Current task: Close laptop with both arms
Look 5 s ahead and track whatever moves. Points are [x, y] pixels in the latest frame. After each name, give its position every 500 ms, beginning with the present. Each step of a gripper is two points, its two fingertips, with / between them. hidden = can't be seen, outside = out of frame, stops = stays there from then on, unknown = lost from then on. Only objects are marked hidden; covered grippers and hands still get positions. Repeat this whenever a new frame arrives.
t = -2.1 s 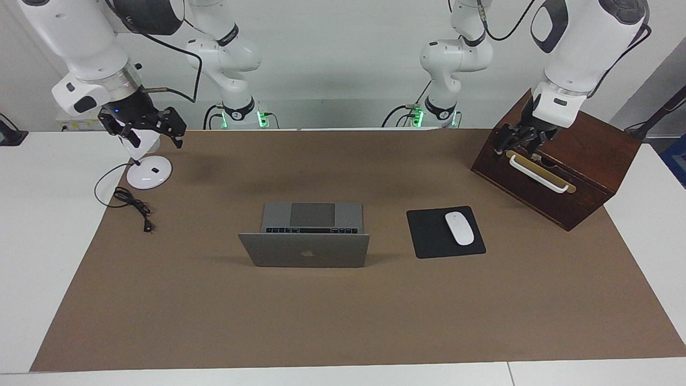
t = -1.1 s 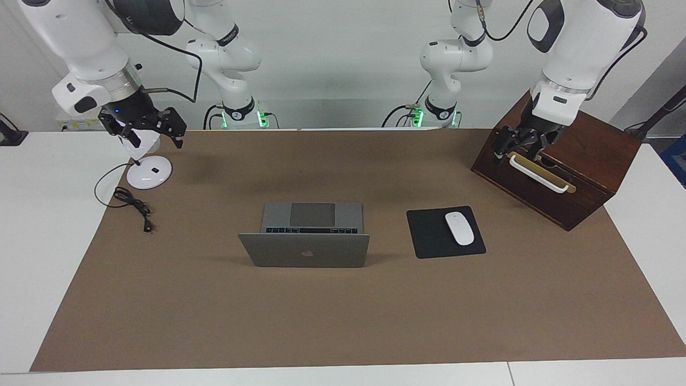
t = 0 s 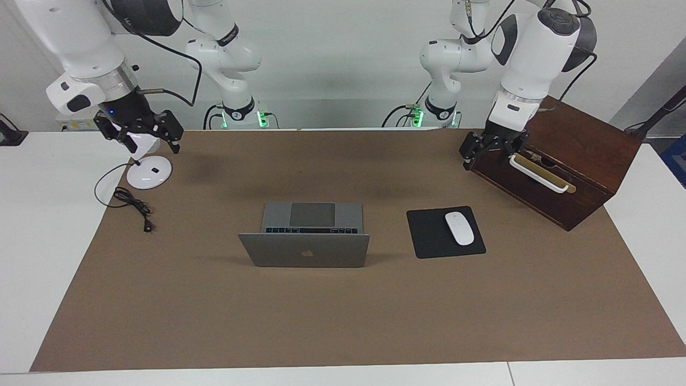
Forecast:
robot's left gripper: [469, 168]/[500, 163] [466, 168]/[491, 159] [457, 164]/[458, 163] [435, 174]/[435, 174] [404, 194]/[404, 194] [379, 207]/[378, 207] [362, 213]/[362, 213] stops
robot's right gripper: [135, 151]/[175, 151] [114, 189]/[154, 191] [106, 234]/[148, 236] [139, 265]/[161, 265] [189, 264]/[190, 264] [222, 265]/[223, 265] [258, 267]/[258, 267] [272, 263]/[273, 263] [273, 263]/[274, 263] [276, 256]/[277, 256] [275, 244]/[275, 244]

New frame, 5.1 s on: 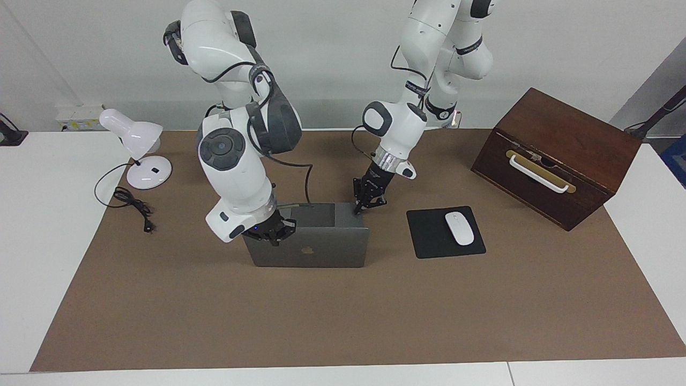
robot's right gripper: [275, 243]/[275, 243] [275, 233]/[275, 233] [274, 223]/[274, 223] [276, 215]/[277, 215] [276, 211]/[276, 211] [275, 207]/[275, 207] stops

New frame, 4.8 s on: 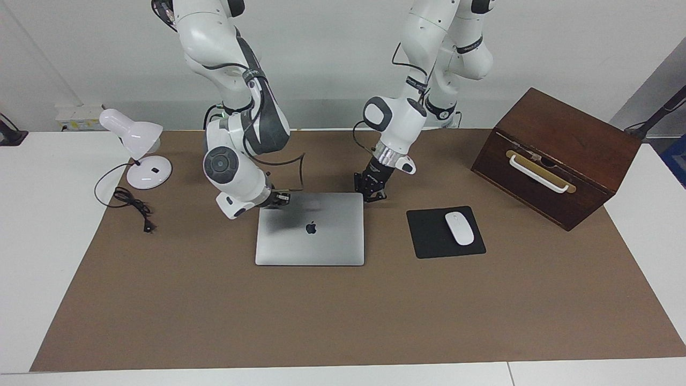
robot's left gripper: [358, 208]/[358, 208] [358, 208]/[358, 208] [358, 208]/[358, 208] [358, 208]/[358, 208] [358, 208]/[358, 208] [358, 208]/[358, 208] [358, 208]/[358, 208] [365, 209]/[365, 208] [378, 210]/[377, 210] [404, 223]/[404, 222] [433, 237]/[433, 237]
robot's right gripper: [276, 205]/[276, 205] [276, 205]/[276, 205] [276, 206]/[276, 206] [276, 207]/[276, 207] [276, 207]/[276, 207] [275, 203]/[275, 203] [258, 189]/[258, 189] [219, 191]/[219, 191] [177, 183]/[178, 183] [143, 167]/[177, 167] [117, 138]/[161, 140]

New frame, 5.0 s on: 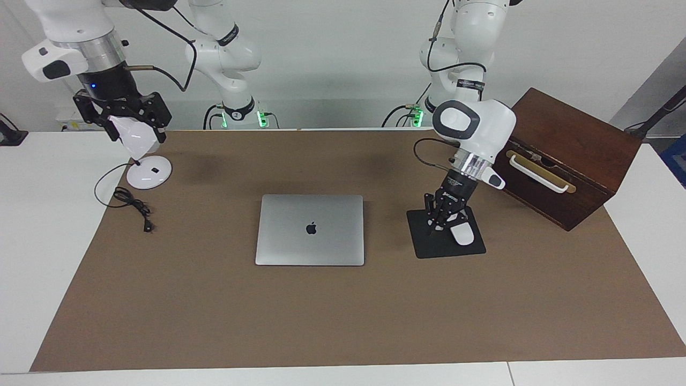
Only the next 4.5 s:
robot's left gripper: [433, 236]/[432, 236] [462, 251]/[462, 251] [475, 233]/[475, 232] [492, 211]/[493, 211] [504, 187]/[530, 186] [497, 169]/[528, 168] [497, 169]/[528, 168] [497, 165]/[528, 163] stops

